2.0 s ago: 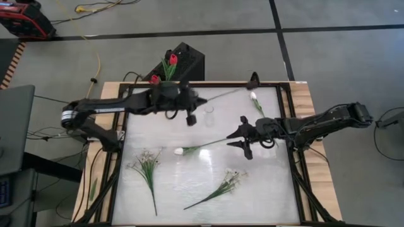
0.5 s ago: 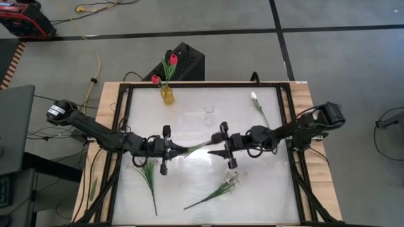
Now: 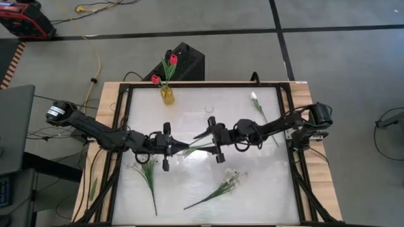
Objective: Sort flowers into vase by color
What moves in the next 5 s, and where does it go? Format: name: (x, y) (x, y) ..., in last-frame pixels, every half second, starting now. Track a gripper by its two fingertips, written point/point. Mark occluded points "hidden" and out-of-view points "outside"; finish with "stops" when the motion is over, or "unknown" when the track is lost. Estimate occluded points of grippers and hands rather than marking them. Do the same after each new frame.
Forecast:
black tulip: (202, 139) (202, 139) (202, 138) (200, 138) (198, 138) (196, 139) (194, 136) (177, 110) (152, 79) (125, 50) (137, 48)
robot's left gripper: (189, 146)/(189, 146) (189, 144)/(189, 144) (189, 144)/(189, 144) (189, 144)/(189, 151) (197, 145)/(197, 153) (196, 145)/(196, 153) (195, 148)/(195, 148) (189, 127)/(189, 127) (166, 86)/(166, 86) (144, 56)/(144, 56) (152, 57)/(152, 57)
robot's right gripper: (197, 149)/(194, 138) (196, 149)/(193, 139) (194, 140)/(194, 140) (193, 146)/(193, 145) (192, 146)/(192, 146) (192, 145)/(192, 145) (193, 147)/(192, 143) (207, 148)/(204, 139) (213, 155)/(211, 147) (214, 154)/(211, 148) (216, 159)/(213, 152)

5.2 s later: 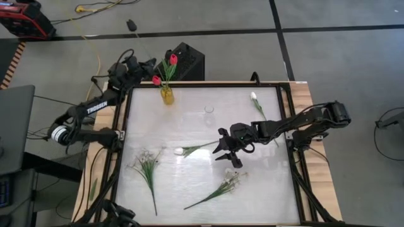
black tulip: (144, 49) (146, 52) (148, 53) (150, 54) (153, 58) (153, 64) (153, 70) (161, 74) stops
robot's left gripper: (155, 59)/(155, 59) (155, 64)/(155, 64) (157, 65)/(157, 65) (159, 64)/(159, 64) (161, 69)/(161, 69) (161, 78)/(161, 78) (161, 79)/(161, 79) (162, 82)/(165, 85) (159, 80)/(163, 83) (157, 96)/(161, 99) (168, 119)/(170, 125)
robot's right gripper: (216, 160)/(214, 153) (215, 157)/(213, 150) (215, 155)/(213, 149) (215, 155)/(213, 148) (215, 155)/(213, 148) (214, 148)/(212, 142) (214, 145)/(212, 138) (215, 146)/(213, 139) (216, 146)/(215, 140) (216, 146)/(214, 139) (216, 153)/(214, 147)

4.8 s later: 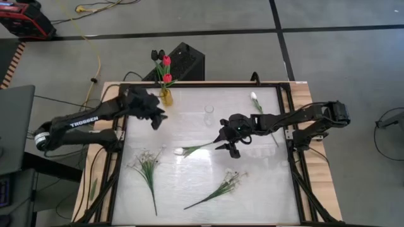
white blossom sprig: (219, 189) (219, 189) (219, 189) (219, 189) (219, 189) (219, 189) (219, 187) (219, 185) (218, 178) (217, 165) (216, 155)
robot's left gripper: (165, 112)/(168, 116) (177, 135)/(178, 141) (176, 149)/(176, 156) (180, 157)/(179, 164) (193, 179)/(190, 187) (208, 194)/(207, 202) (207, 195)/(208, 203) (203, 196)/(203, 196) (207, 175)/(207, 175) (192, 151)/(192, 151) (197, 166)/(197, 166)
robot's right gripper: (216, 150)/(214, 143) (216, 160)/(213, 153) (206, 162)/(205, 155) (203, 172)/(202, 165) (213, 199)/(210, 191) (217, 207)/(215, 199) (220, 213)/(218, 204) (221, 214)/(219, 205) (223, 217)/(221, 208) (221, 208)/(219, 199) (206, 182)/(205, 175)

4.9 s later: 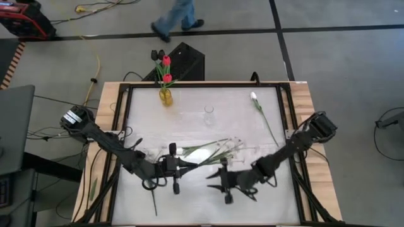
white blossom sprig: (217, 156) (215, 153) (213, 151) (211, 149) (218, 127) (224, 105) (230, 83) (222, 86) (219, 94) stops
robot's left gripper: (198, 166)/(198, 166) (192, 164)/(192, 164) (192, 163)/(192, 163) (192, 161)/(192, 161) (192, 156)/(192, 162) (183, 146)/(184, 156) (184, 148)/(186, 157) (184, 147)/(185, 157) (183, 147)/(185, 156) (182, 152)/(184, 161) (168, 157)/(171, 164)
robot's right gripper: (208, 186)/(207, 179) (203, 171)/(202, 164) (197, 165)/(195, 155) (195, 164)/(194, 157) (196, 160)/(196, 159) (214, 111)/(214, 110) (218, 96)/(218, 96) (212, 102)/(212, 101) (214, 104)/(217, 99) (220, 112)/(225, 101) (225, 136)/(227, 125)

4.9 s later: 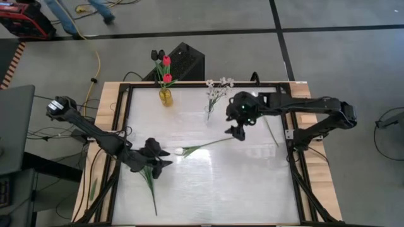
white blossom sprig: (148, 176) (148, 176) (148, 176) (148, 176) (151, 172) (160, 152) (168, 124) (189, 124) (194, 127) (187, 114) (198, 99)
robot's left gripper: (171, 155)/(173, 162) (157, 172)/(161, 178) (153, 182)/(159, 187) (150, 185)/(158, 189) (155, 182)/(159, 185) (155, 161)/(155, 161) (166, 137)/(166, 137) (169, 124)/(169, 124) (205, 142)/(205, 142) (193, 116)/(193, 116) (200, 104)/(200, 104)
robot's right gripper: (225, 132)/(227, 121) (229, 155)/(227, 143) (233, 167)/(230, 154) (236, 172)/(232, 158) (235, 172)/(231, 158) (237, 176)/(234, 162) (240, 181)/(237, 166) (238, 178)/(237, 164) (236, 177)/(234, 163) (231, 173)/(230, 159) (225, 160)/(225, 146)

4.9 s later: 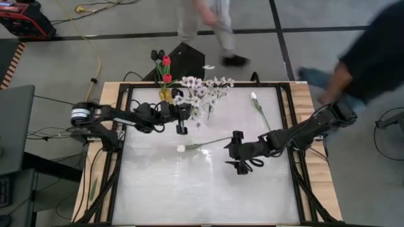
white blossom sprig: (196, 100) (205, 97) (214, 95) (218, 94) (215, 99) (214, 104) stops
white tulip: (263, 117) (263, 117) (263, 117) (263, 117) (263, 117) (263, 117) (263, 117) (263, 117) (263, 115) (259, 109) (254, 104)
robot's left gripper: (198, 106)/(198, 106) (211, 100)/(211, 100) (213, 99)/(213, 99) (213, 103)/(213, 103) (211, 102)/(212, 106) (210, 105)/(211, 111) (198, 115)/(200, 121) (192, 136)/(194, 141) (190, 137)/(191, 142) (191, 137)/(192, 143) (192, 142)/(194, 147)
robot's right gripper: (226, 162)/(225, 148) (226, 155)/(226, 142) (228, 155)/(227, 142) (228, 156)/(227, 143) (228, 157)/(227, 144) (233, 157)/(232, 144) (240, 144)/(242, 132) (251, 117)/(259, 109) (258, 115)/(265, 109) (261, 114)/(261, 113) (252, 99)/(252, 99)

